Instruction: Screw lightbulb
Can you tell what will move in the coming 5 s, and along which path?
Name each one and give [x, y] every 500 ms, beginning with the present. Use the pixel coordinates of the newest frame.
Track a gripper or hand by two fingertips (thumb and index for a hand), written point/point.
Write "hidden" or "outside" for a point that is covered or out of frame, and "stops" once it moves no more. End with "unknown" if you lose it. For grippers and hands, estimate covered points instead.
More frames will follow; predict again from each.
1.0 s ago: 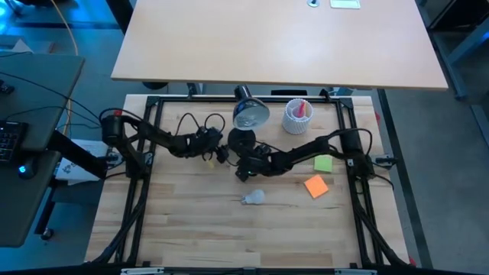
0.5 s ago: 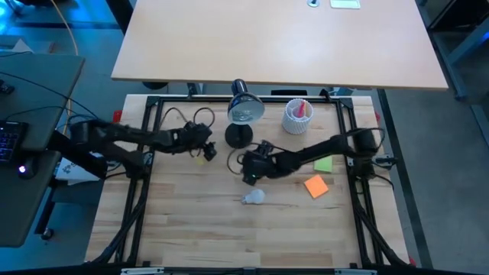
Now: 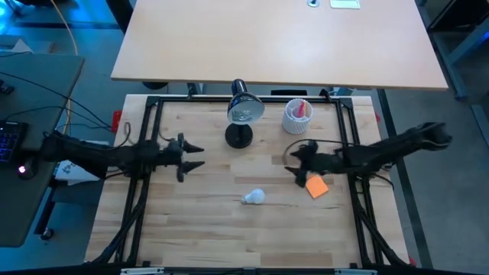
robot's left gripper: [205, 150]/[206, 161] [191, 140]/[192, 152] [192, 144]/[193, 156] [194, 146]/[195, 157] [194, 157]/[194, 158] [195, 150]/[195, 151] [196, 150]/[196, 150] [193, 153]/[193, 154] stops
robot's right gripper: [283, 167]/[288, 155] [303, 163]/[304, 150] [313, 160]/[313, 147] [308, 163]/[308, 151] [308, 165]/[308, 164] stops

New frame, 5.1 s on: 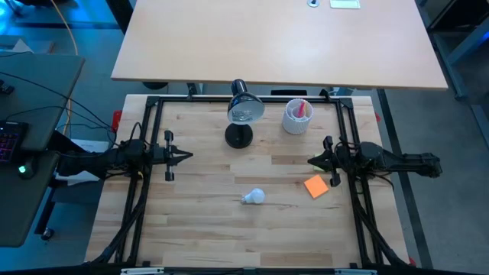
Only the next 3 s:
human hand: outside outside outside outside [2, 199]/[19, 178] [5, 185]/[20, 167] [10, 167]/[21, 154]

